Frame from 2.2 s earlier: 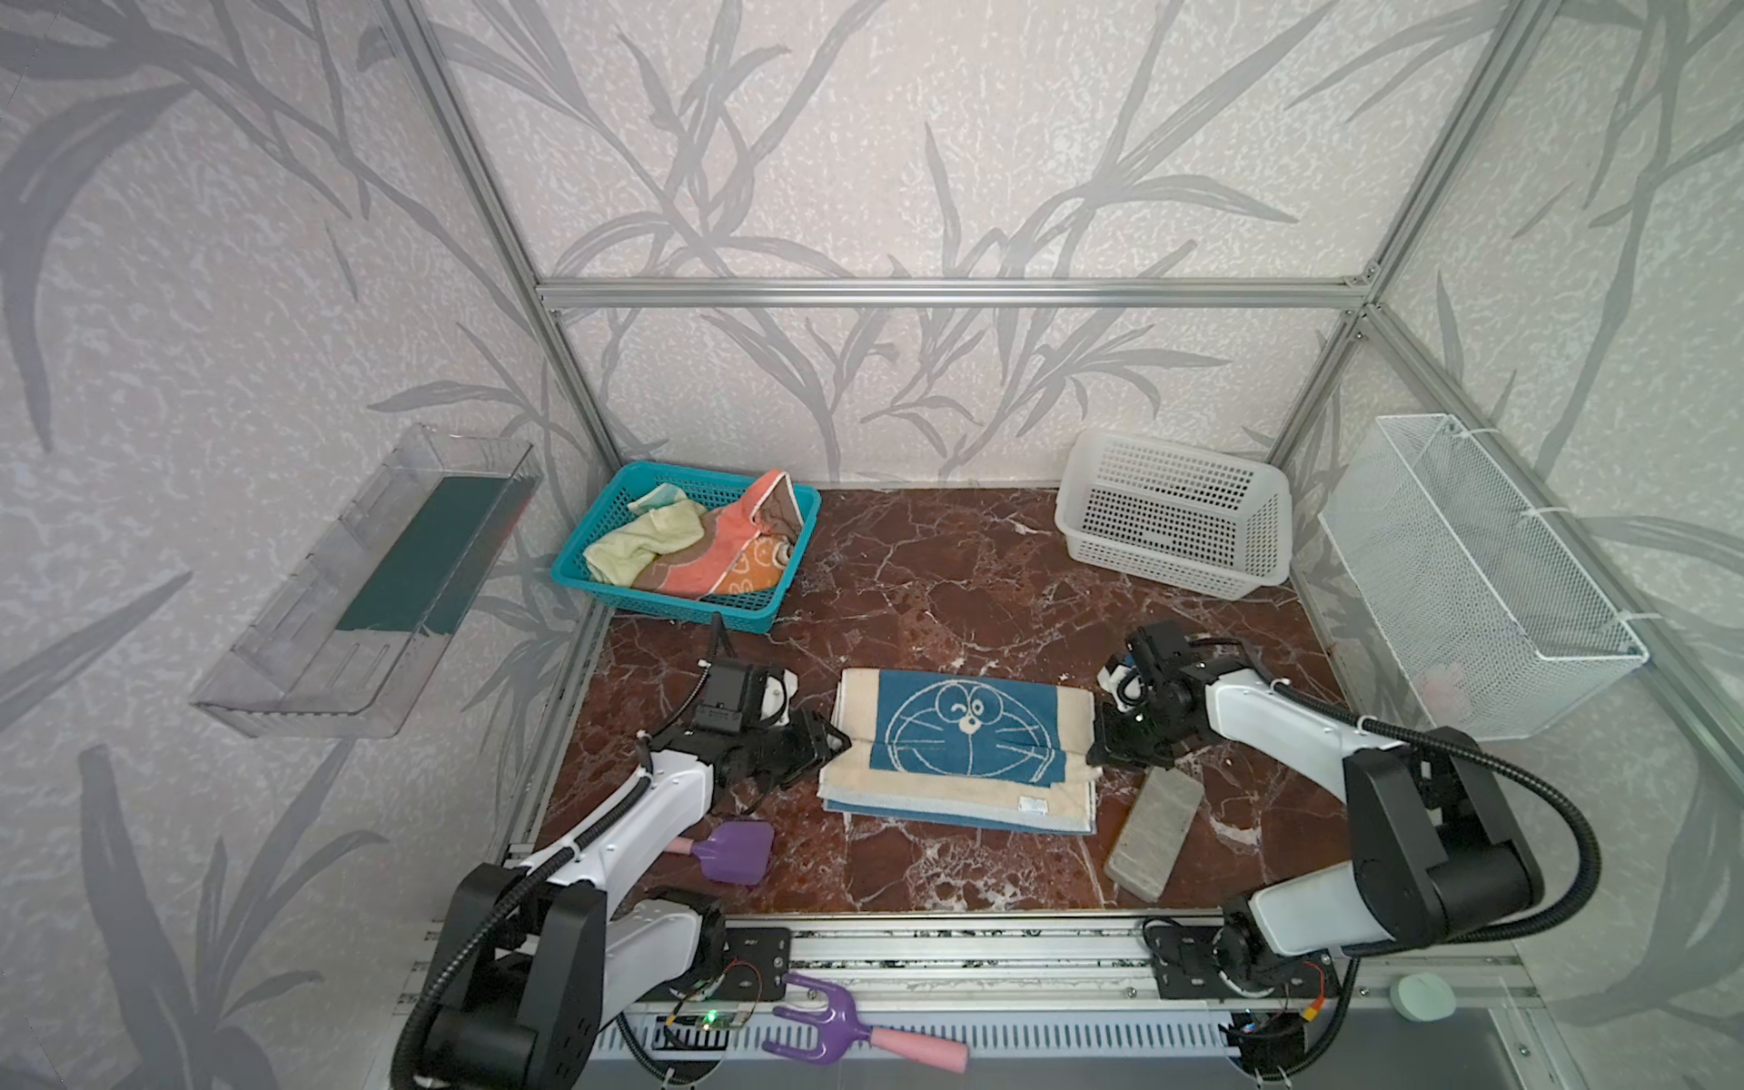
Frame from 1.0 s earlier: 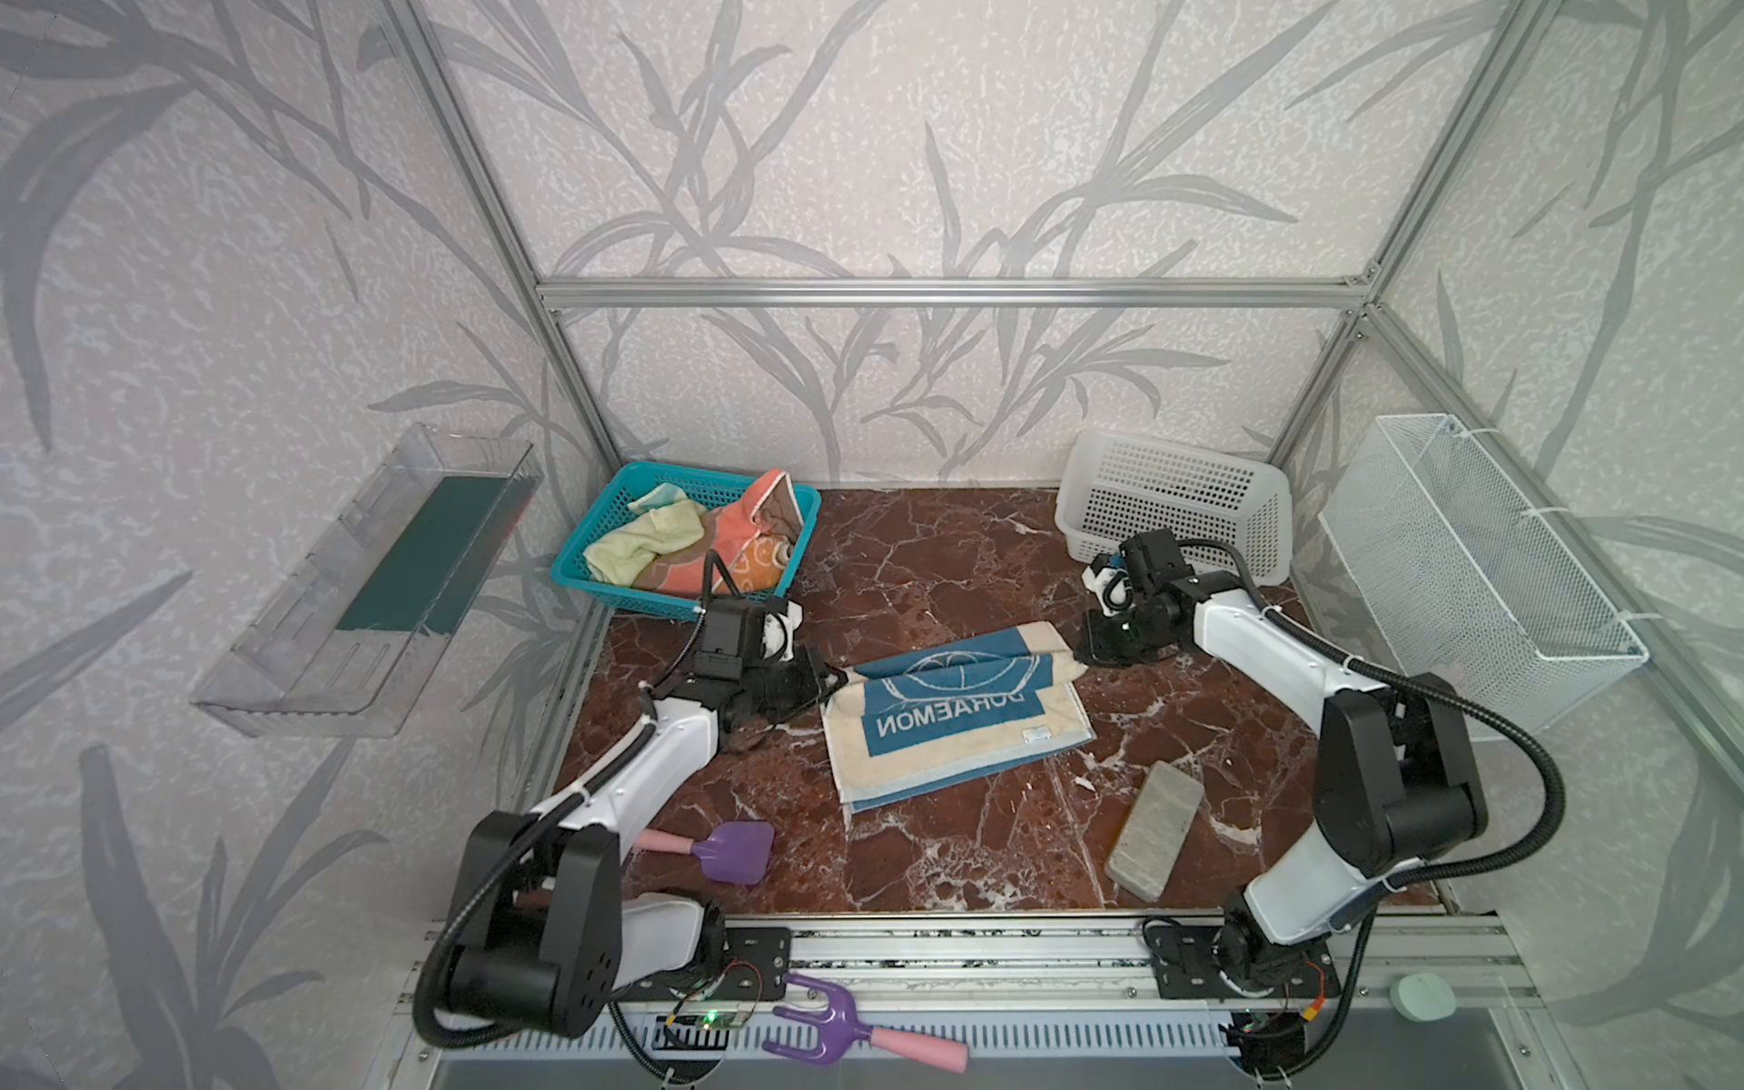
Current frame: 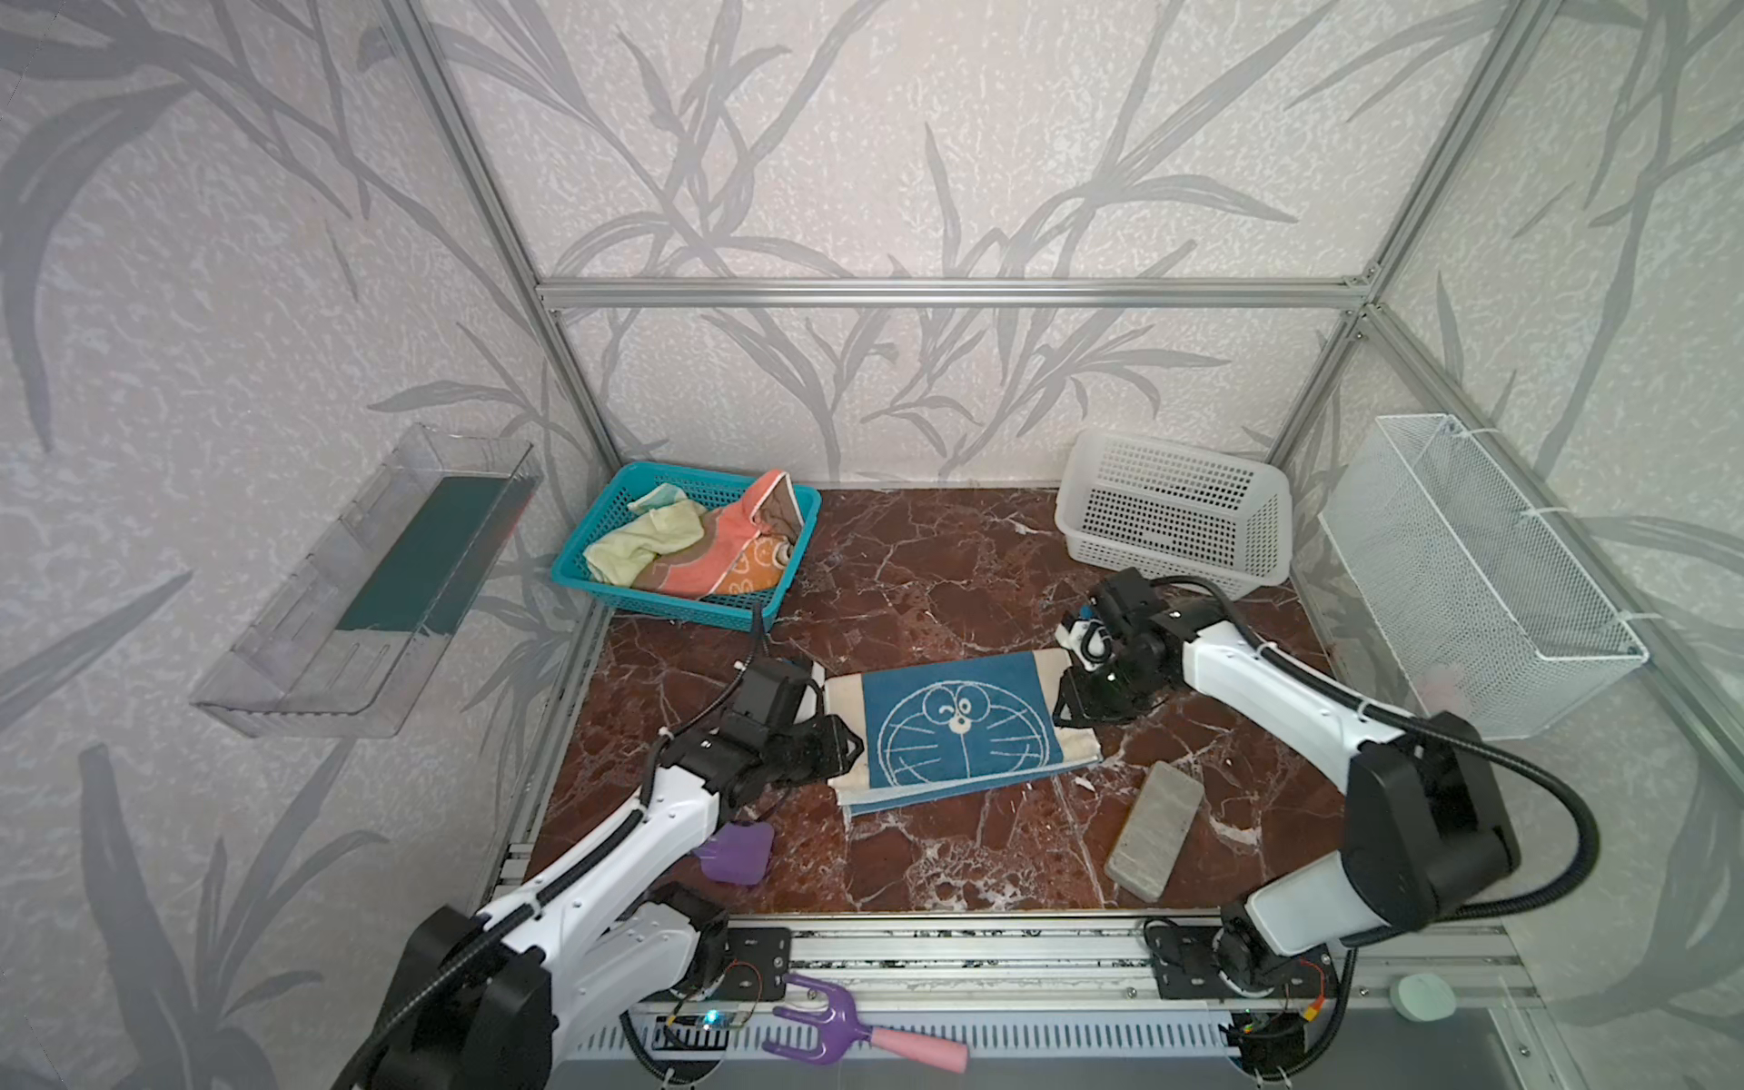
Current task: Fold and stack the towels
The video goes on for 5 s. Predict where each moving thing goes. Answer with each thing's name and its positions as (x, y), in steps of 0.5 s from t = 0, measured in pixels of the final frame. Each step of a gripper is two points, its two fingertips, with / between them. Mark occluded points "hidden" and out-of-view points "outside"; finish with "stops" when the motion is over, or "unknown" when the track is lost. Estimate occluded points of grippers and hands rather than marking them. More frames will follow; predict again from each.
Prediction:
blue and cream Doraemon towel: (959, 730) (962, 730) (965, 730) (965, 730) (963, 738) (961, 746) (957, 752) (945, 754) (949, 713) (987, 573) (1039, 528)
robot's left gripper: (842, 751)/(860, 745) (829, 796)/(861, 789) (819, 791)/(849, 776) (848, 783)/(848, 783) (860, 805)/(860, 805) (830, 798)/(843, 792) (989, 736)/(1000, 736) (977, 762)/(989, 762) (958, 753)/(970, 751) (928, 718)/(941, 718) (925, 736)/(936, 735)
robot's right gripper: (1055, 722)/(1077, 720) (1071, 762)/(1088, 759) (1067, 740)/(1088, 735) (1078, 731)/(1101, 728) (1089, 726)/(1116, 726) (1078, 741)/(1105, 740) (1052, 733)/(1099, 735) (1031, 728)/(1057, 730) (1015, 717)/(1019, 717) (1034, 510)/(1037, 510) (1108, 523)/(1112, 524)

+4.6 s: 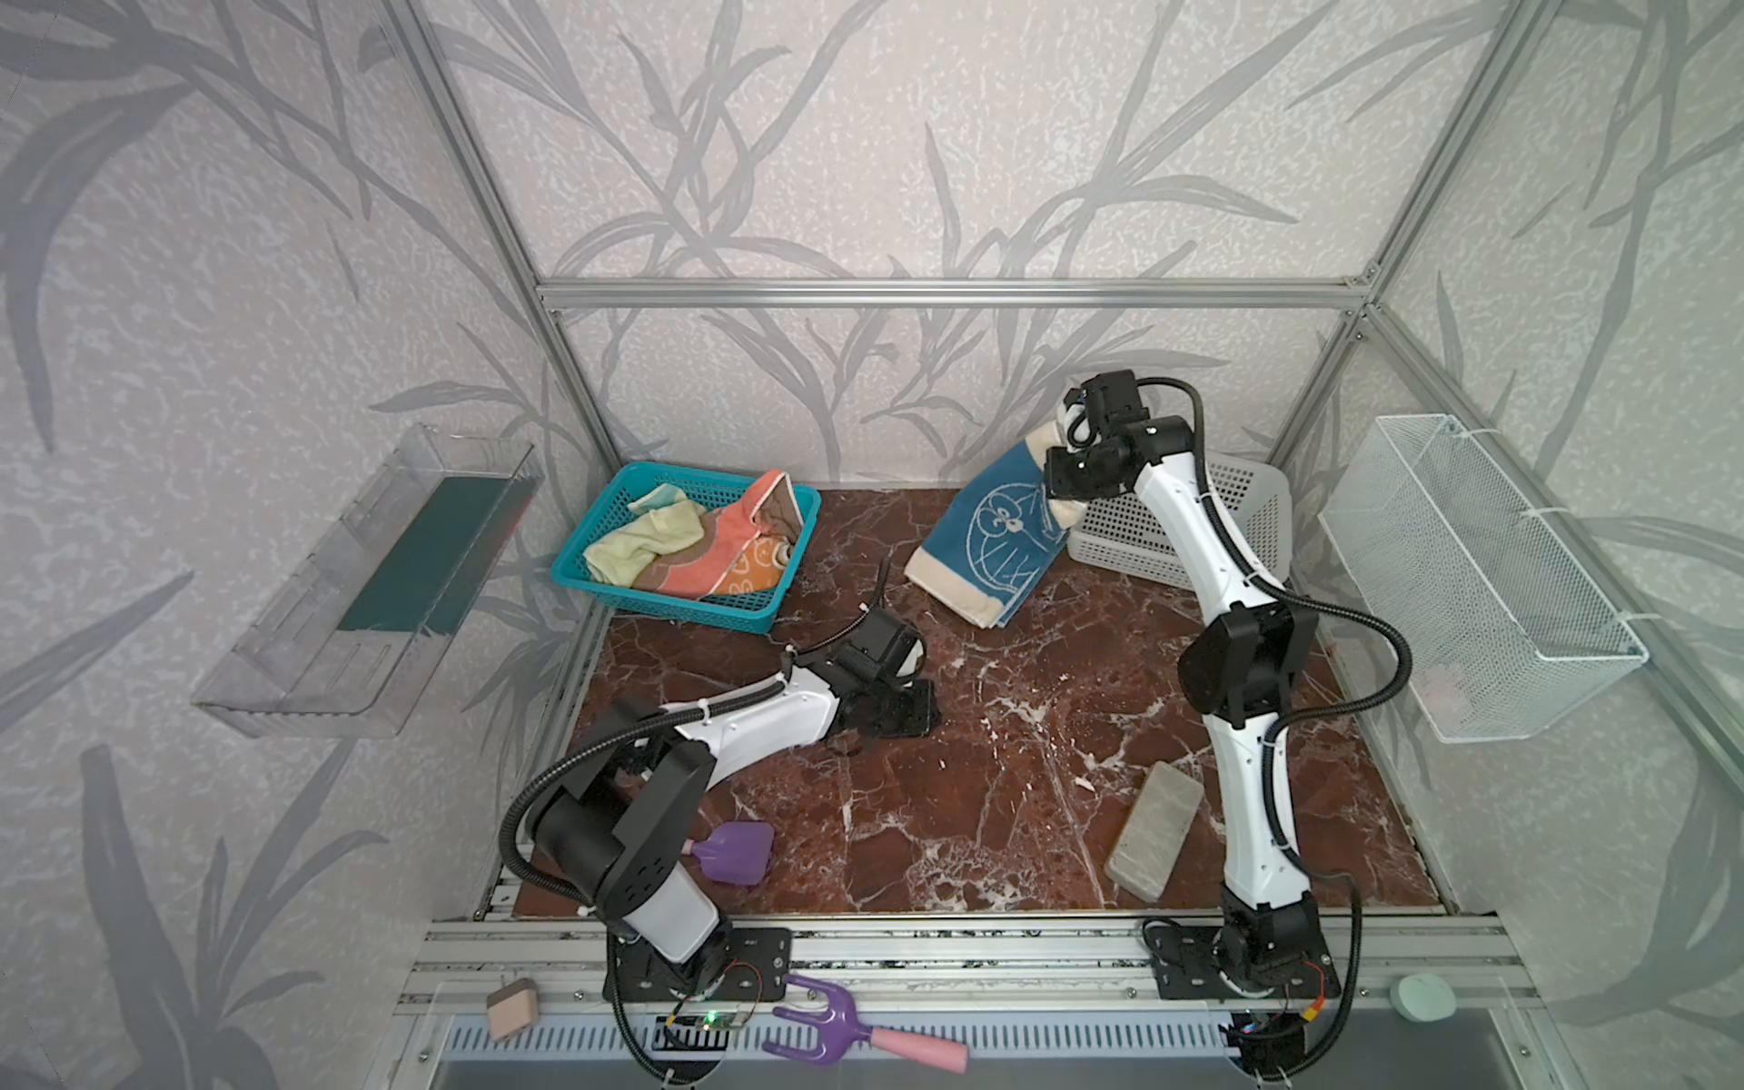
blue and cream Doraemon towel: (997, 534) (1049, 526) (1030, 591) (1032, 580) (1059, 560) (1096, 549) (1114, 576) (1126, 613) (1141, 625) (1155, 629) (1156, 629)
white plastic basket: (1180, 518) (1204, 520) (1177, 580) (1167, 610) stops
robot's left gripper: (928, 722)/(940, 722) (921, 741)/(933, 740) (917, 729)/(928, 728) (908, 718)/(919, 717) (909, 717)/(919, 717) (907, 716)/(917, 715) (910, 713)/(920, 712) (906, 722)/(916, 722) (906, 722)/(916, 721) (899, 680)/(911, 680) (788, 526)/(823, 521)
robot's right gripper: (1049, 485)/(1053, 485) (1103, 544)/(1106, 545) (1085, 620)/(1089, 621) (1078, 592)/(1081, 592) (1112, 501)/(1116, 501) (1158, 500)/(1162, 500) (1210, 546)/(1215, 546) (1184, 610)/(1188, 610) (1215, 616)/(1219, 615) (1219, 599)/(1272, 598) (1077, 591)/(1126, 580)

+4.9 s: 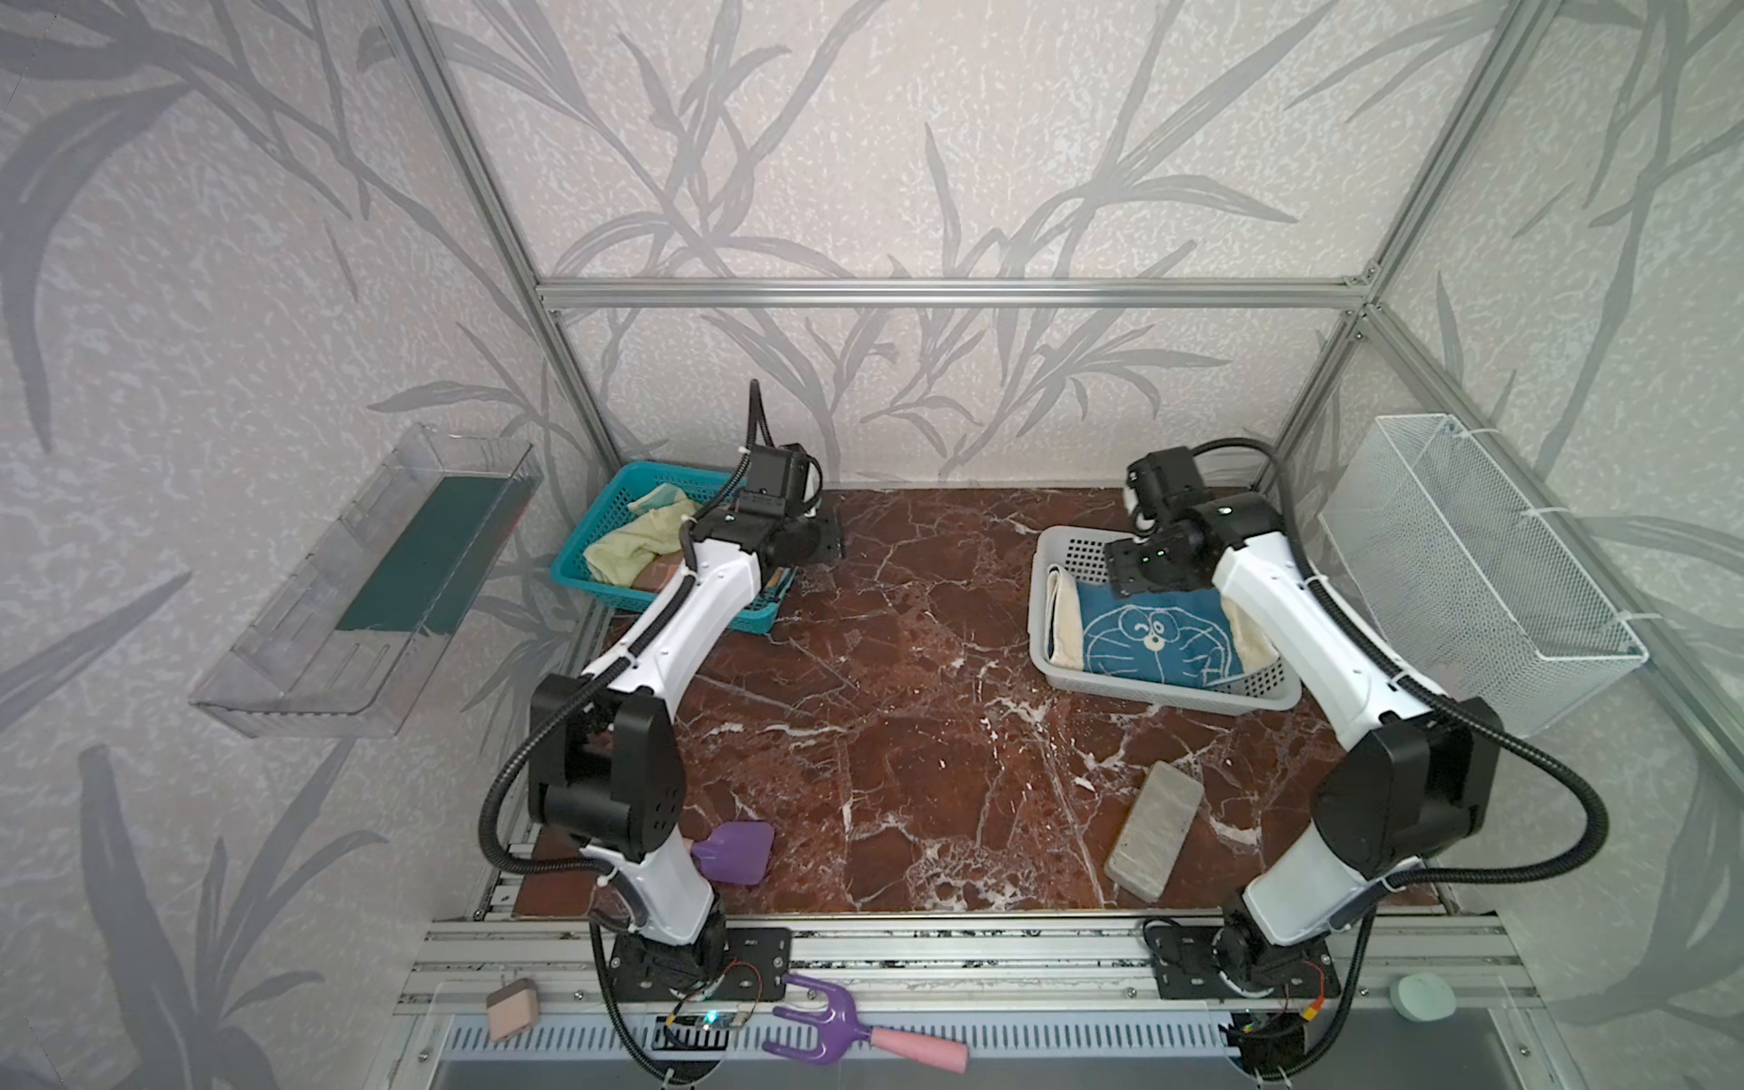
blue and cream Doraemon towel: (1155, 629) (1160, 622) (1163, 620) (1191, 605) stops
white plastic basket: (1164, 619) (1164, 614) (1165, 612) (1191, 600) stops
coral and brown bear towel: (728, 537) (728, 537) (736, 524) (817, 361) (890, 575) (883, 689) (884, 691) (895, 708) (888, 721) stops
robot's left gripper: (809, 538)/(841, 534) (743, 485)/(784, 481) (757, 476)/(757, 476) (800, 281)/(800, 281) (870, 444)/(899, 444) (847, 633)/(869, 633) (861, 758)/(881, 758) (876, 813)/(891, 813) (863, 807)/(879, 805) (883, 715)/(904, 711) (903, 704)/(927, 696)
robot's right gripper: (1115, 577)/(1166, 569) (959, 699)/(999, 680) (986, 720)/(1023, 701) (992, 646)/(1029, 628) (1028, 607)/(1072, 591) (969, 696)/(1008, 682) (976, 716)/(1012, 702) (1014, 678)/(1015, 677) (915, 754)/(935, 727) (980, 699)/(1015, 686) (966, 732)/(1001, 724)

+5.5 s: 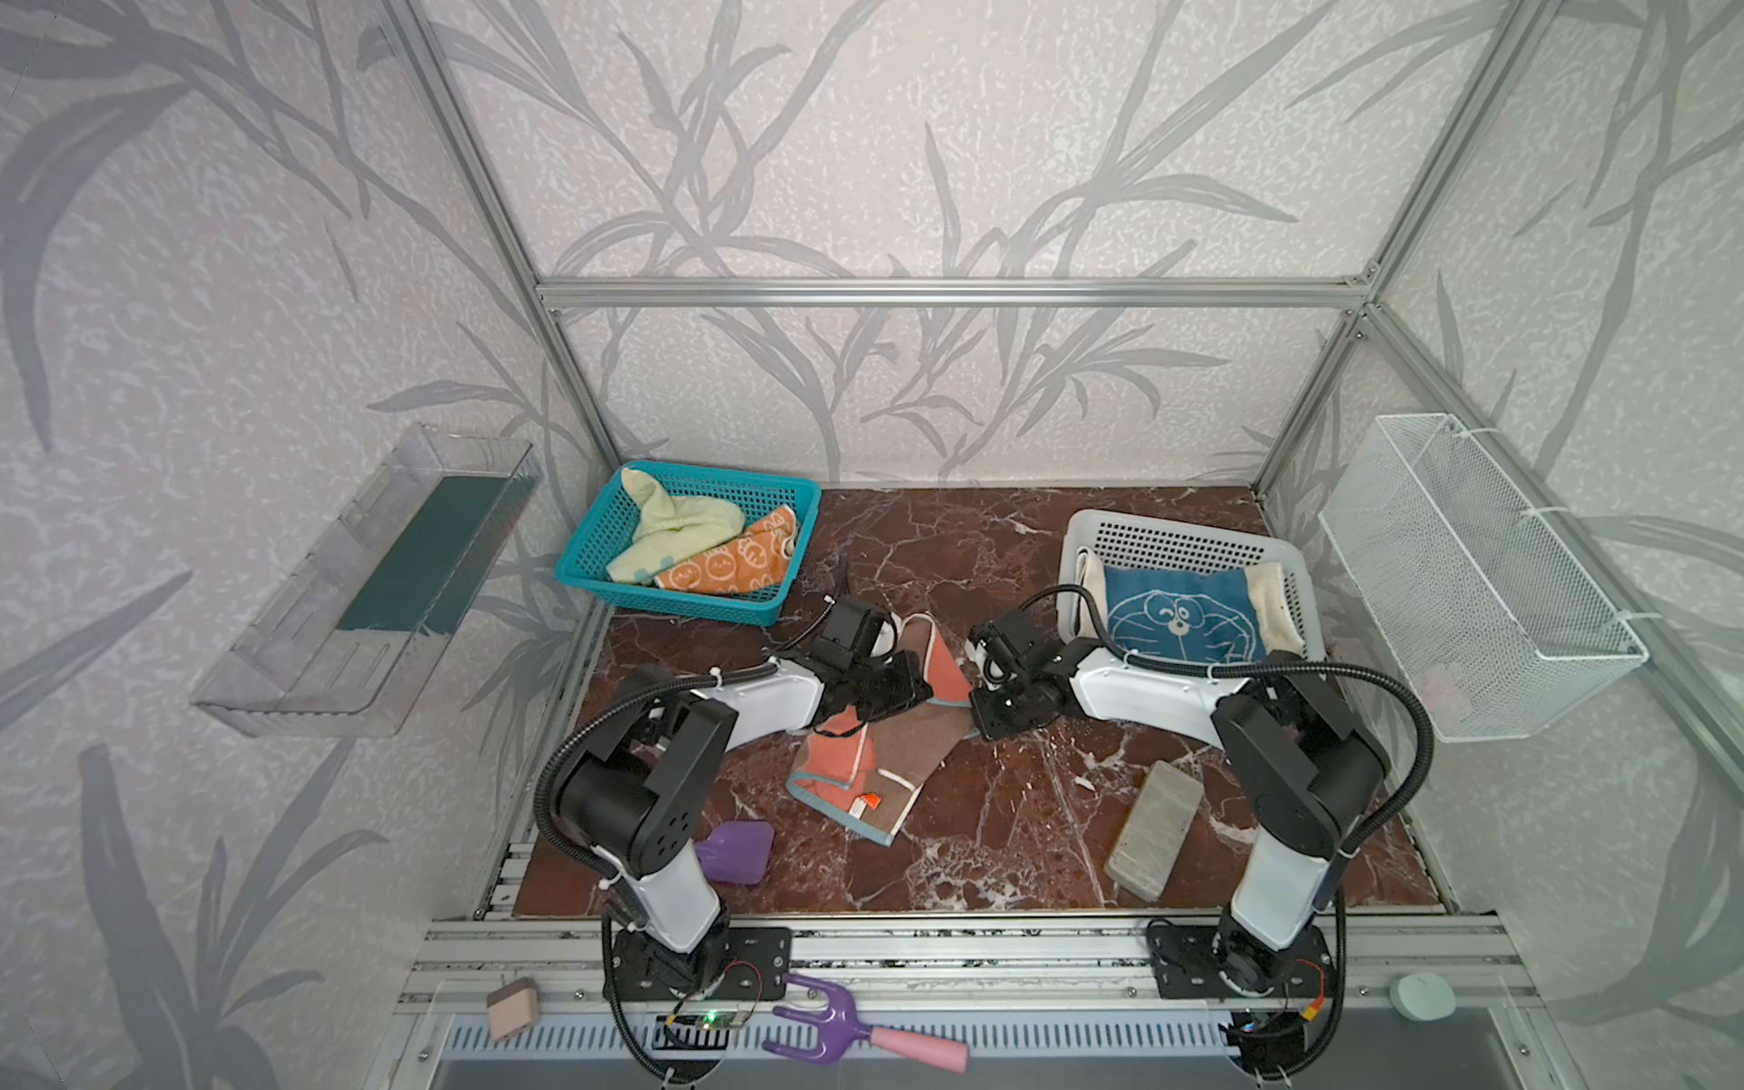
coral and brown bear towel: (883, 733) (888, 706) (883, 730) (885, 730) (886, 728) (890, 719) (937, 632) (944, 628) (936, 626) (931, 643) (926, 668)
robot's left gripper: (932, 693)/(932, 693) (894, 604)/(894, 604) (834, 735)/(834, 735) (831, 734)/(831, 734) (832, 734)/(832, 734) (825, 669)/(825, 669) (791, 506)/(791, 506) (764, 473)/(764, 473) (821, 458)/(821, 458) (849, 512)/(849, 512) (864, 627)/(864, 627)
robot's right gripper: (978, 723)/(984, 721) (961, 622)/(965, 618) (964, 741)/(987, 714) (967, 677)/(994, 666) (954, 674)/(975, 669) (983, 637)/(984, 636) (1061, 505)/(1062, 504) (1109, 476)/(1110, 474) (1043, 438)/(1044, 437) (980, 504)/(981, 504) (991, 596)/(992, 596)

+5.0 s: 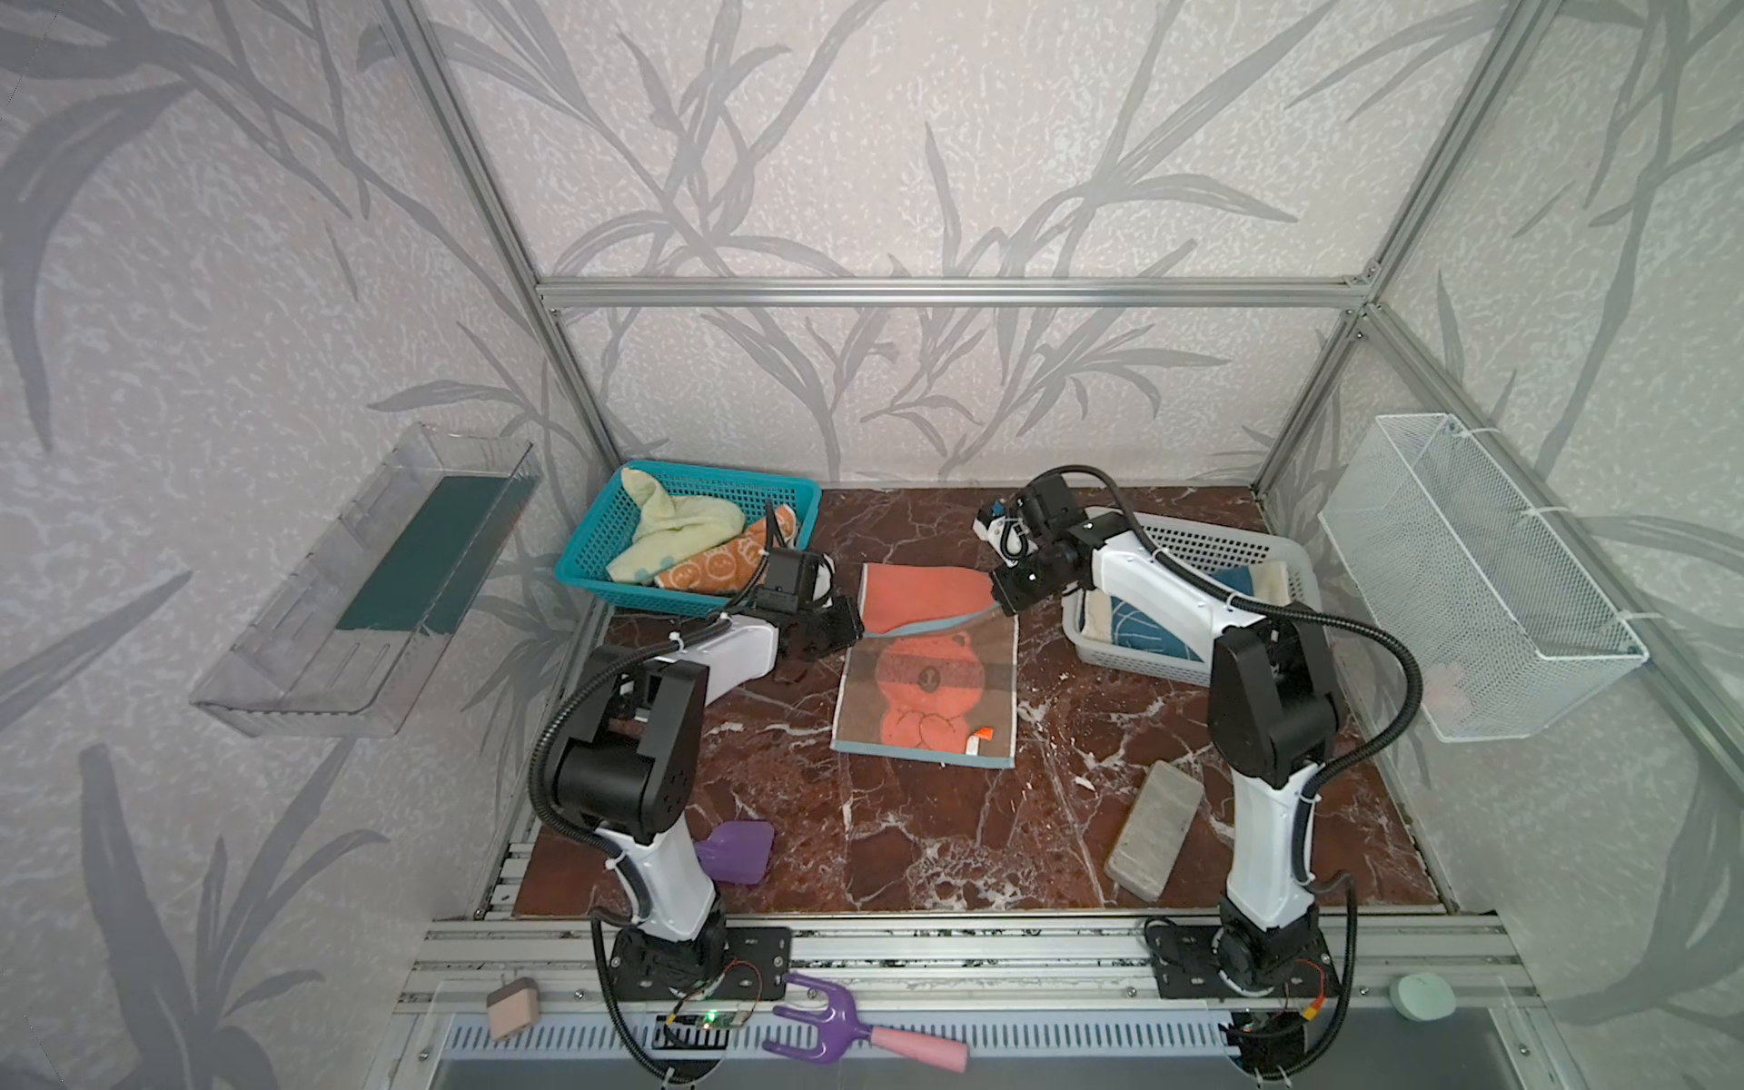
coral and brown bear towel: (926, 668) (929, 708) (929, 723) (929, 734) (929, 723) (929, 717) (930, 711) (932, 713) (935, 714) (932, 718) (920, 736)
robot's left gripper: (864, 627)/(864, 627) (865, 719)/(865, 719) (844, 666)/(844, 666) (840, 762)/(840, 762) (844, 746)/(844, 746) (841, 684)/(841, 684) (835, 762)/(835, 762) (832, 755)/(832, 755) (813, 762)/(826, 755) (877, 766)/(891, 765) (846, 801)/(867, 798)
robot's right gripper: (991, 596)/(992, 596) (991, 701)/(992, 701) (993, 646)/(994, 645) (1007, 738)/(1008, 738) (995, 697)/(996, 696) (1012, 680)/(1013, 679) (1002, 749)/(1003, 749) (1004, 741)/(1005, 740) (1005, 758)/(1024, 746) (990, 789)/(1003, 782) (977, 808)/(997, 792)

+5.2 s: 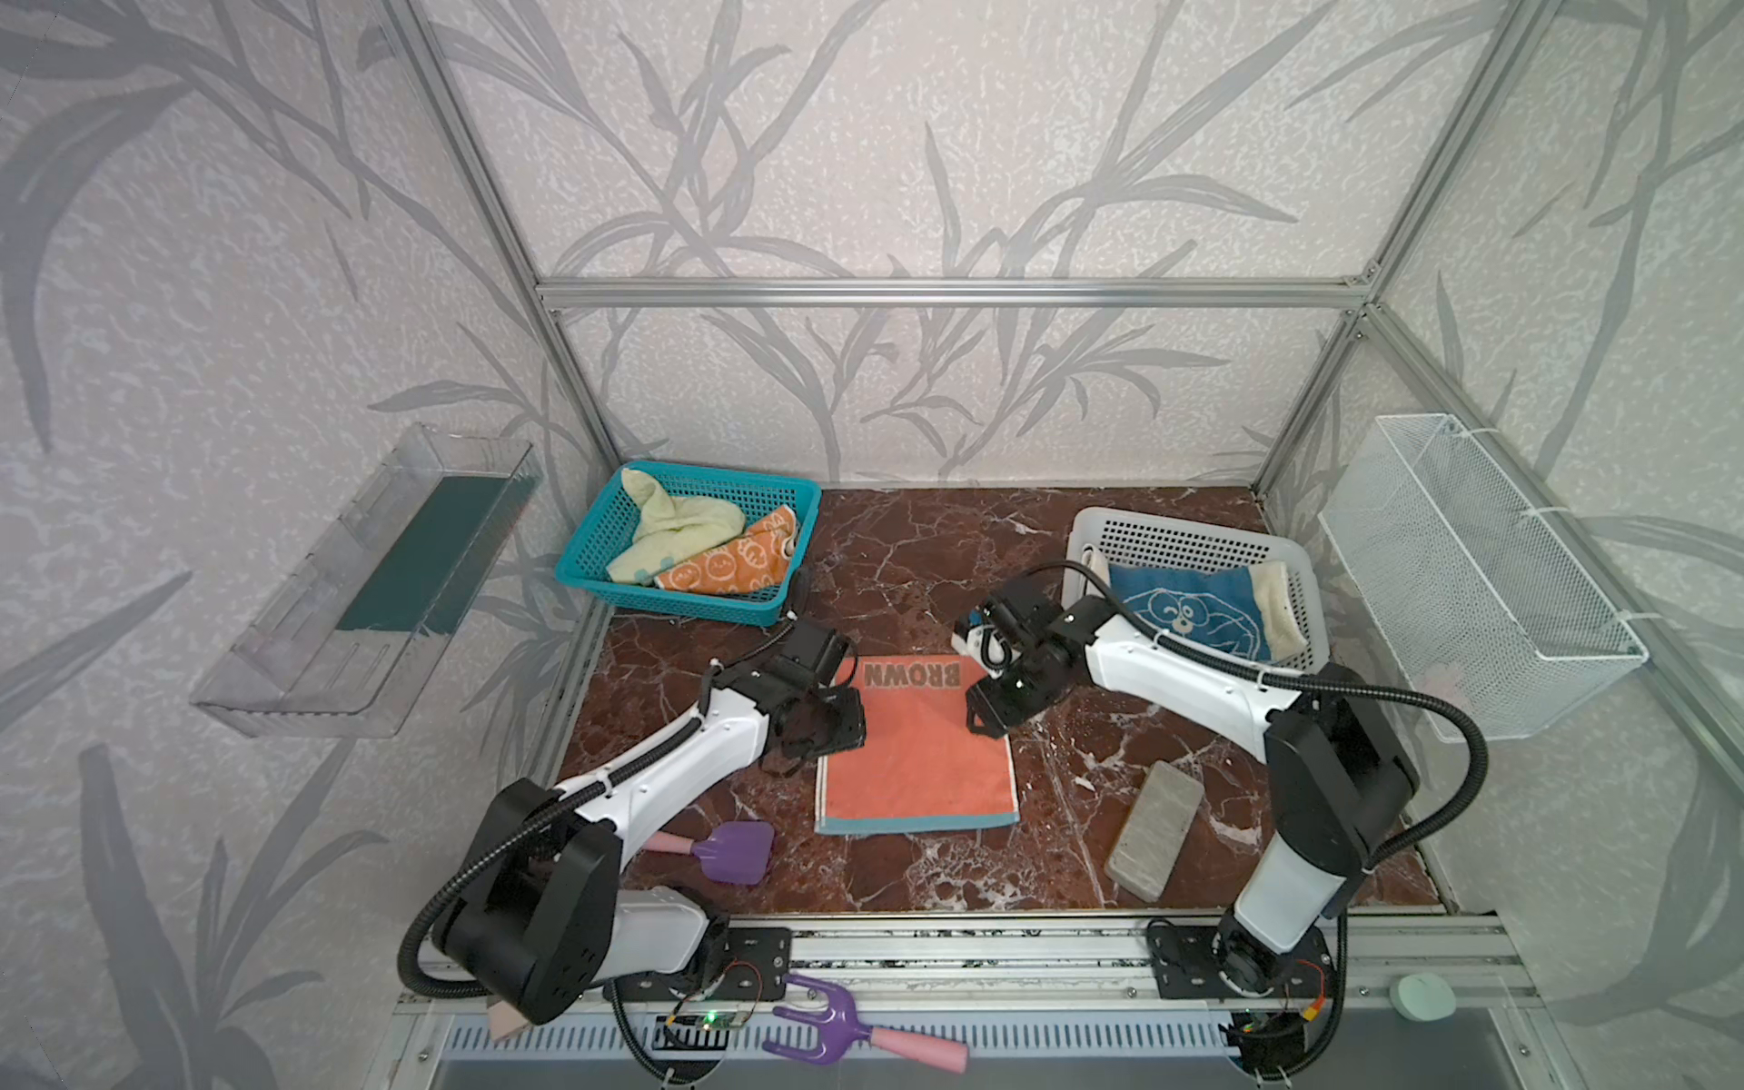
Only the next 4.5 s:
coral and brown bear towel: (916, 744) (916, 744) (916, 744) (924, 738) (933, 732) (939, 725) (934, 714) (929, 702) (922, 706) (916, 717)
robot's left gripper: (839, 738)/(863, 732) (819, 673)/(851, 664) (826, 670)/(852, 662) (853, 658)/(853, 658) (869, 632)/(869, 632) (861, 679)/(861, 679) (861, 743)/(861, 743) (853, 673)/(853, 673) (847, 734)/(849, 734) (811, 708)/(826, 704)
robot's right gripper: (970, 729)/(998, 713) (986, 668)/(1014, 659) (982, 674)/(1005, 667) (994, 652)/(995, 651) (1008, 634)/(1009, 634) (1015, 667)/(1016, 667) (1013, 736)/(1013, 736) (1000, 661)/(1001, 661) (1010, 718)/(1012, 717) (1010, 713)/(1036, 705)

